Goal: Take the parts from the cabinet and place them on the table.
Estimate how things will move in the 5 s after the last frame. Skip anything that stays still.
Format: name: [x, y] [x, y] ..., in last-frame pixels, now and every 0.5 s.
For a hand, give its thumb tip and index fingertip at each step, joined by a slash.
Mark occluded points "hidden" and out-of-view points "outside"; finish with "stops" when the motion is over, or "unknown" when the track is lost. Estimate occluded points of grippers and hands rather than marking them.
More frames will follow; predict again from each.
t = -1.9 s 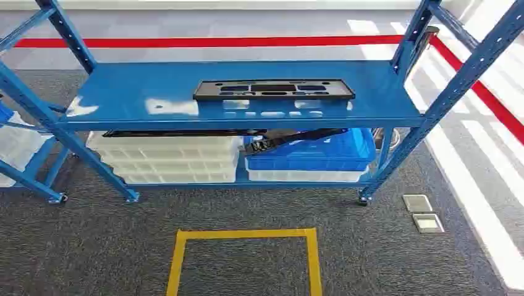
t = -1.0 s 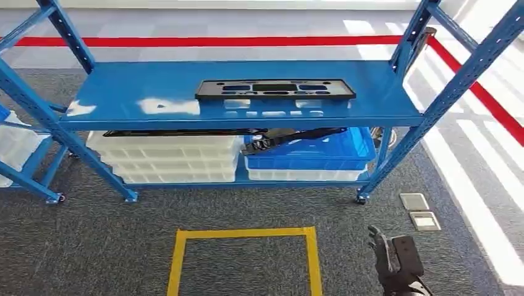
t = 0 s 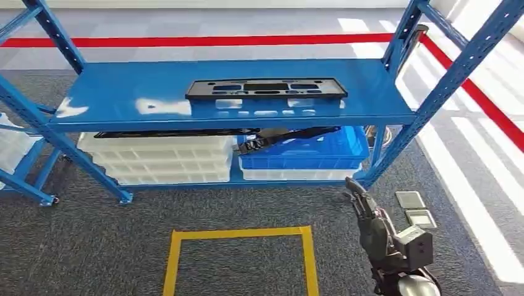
black license plate holder: [266, 88] [257, 93] [264, 106] [255, 118] [259, 121] [262, 128] [264, 138] [252, 148] [261, 161] [249, 174] [249, 181]
right hand: [368, 226]/[348, 178] [377, 224]/[351, 180] [378, 228]/[349, 183] [381, 229]/[353, 184] [389, 229]/[364, 173] [393, 228]/[368, 166] [395, 227]/[368, 161] [394, 228]/[366, 161] [379, 224]/[367, 157] [359, 221]/[360, 153] [312, 216]/[322, 146]

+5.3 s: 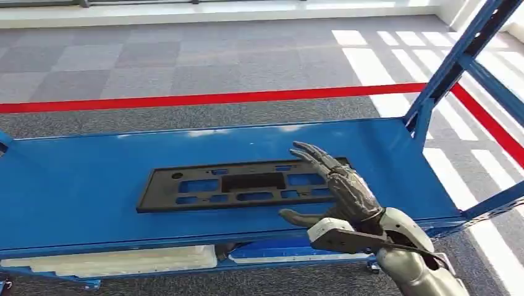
black license plate holder: [252, 185] [251, 185] [251, 185] [252, 185] [252, 183] [253, 182] [246, 161] [239, 140] [265, 123] [392, 123] [373, 132]
right hand: [280, 213]/[294, 142] [272, 222]/[256, 162] [278, 221]/[250, 171] [284, 214]/[259, 177] [289, 202]/[275, 171] [293, 190]/[291, 165] [311, 175]/[305, 148] [329, 161]/[319, 131] [344, 151]/[332, 119] [340, 155]/[333, 123] [321, 167]/[309, 137]

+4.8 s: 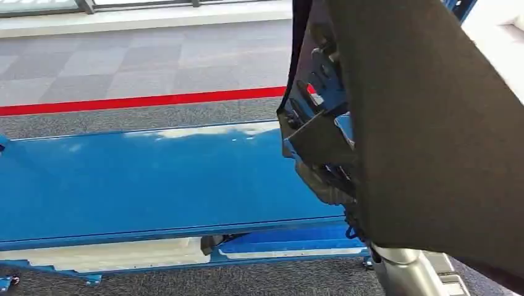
black license plate holder: [389, 123] [348, 147] [348, 143] [377, 147] [392, 138] [397, 148] [397, 161] [397, 173] [395, 182] [387, 192] [380, 200]
right hand: [322, 154]/[313, 123] [319, 188]/[303, 156] [309, 174]/[295, 144] [318, 181]/[304, 150] [307, 177]/[290, 152] [305, 183]/[287, 159] [308, 191]/[289, 168] [309, 198]/[290, 175] [305, 199]/[286, 175] [299, 201]/[281, 178] [297, 201]/[278, 178]

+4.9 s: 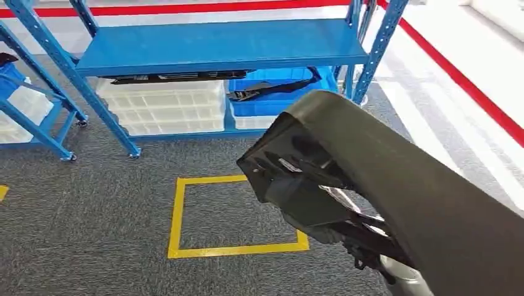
black license plate holder: [381, 200] [378, 197] [377, 192] [383, 196] [377, 213] [370, 230] [352, 242] [335, 251] [323, 253] [311, 253] [315, 255]
right hand: [297, 201]/[278, 178] [294, 202]/[276, 179] [292, 204]/[273, 181] [291, 206]/[272, 184] [292, 209]/[274, 186] [293, 211]/[276, 189] [296, 213]/[280, 192] [297, 211]/[283, 191] [295, 209]/[280, 189] [291, 211]/[277, 191] [292, 213]/[278, 193]

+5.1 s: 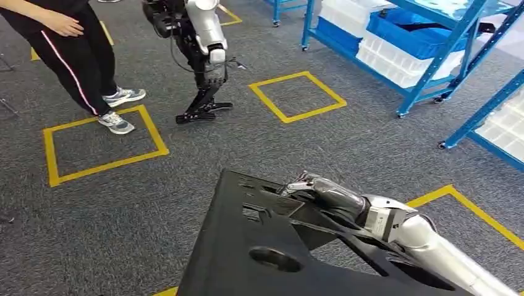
black license plate holder: [315, 255] [310, 257] [308, 260] [311, 261] [313, 261] [315, 263] [315, 266] stops
right hand: [292, 213]/[278, 194] [282, 210]/[267, 191] [277, 217]/[261, 197] [281, 218]/[266, 198] [285, 219]/[270, 200] [288, 221]/[273, 202] [289, 224]/[275, 206] stops

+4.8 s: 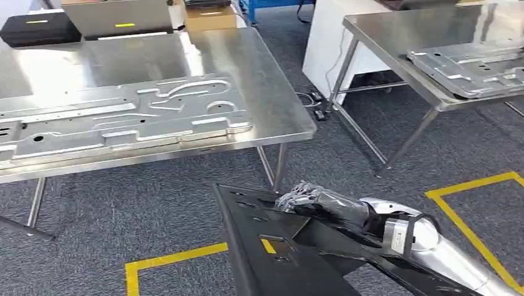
black license plate holder: [318, 266] [320, 266] [320, 265] [320, 264] [319, 263] [319, 262] [321, 261] [337, 254] [357, 245] [358, 236] [173, 222]
right hand: [290, 225]/[275, 206] [291, 226]/[276, 207] [290, 227]/[275, 208] [289, 227]/[274, 209] [288, 228]/[272, 209] [286, 228]/[270, 209] [284, 227]/[267, 208] [276, 224]/[258, 204] [265, 218]/[244, 197] [267, 209]/[246, 189] [231, 187]/[209, 166]

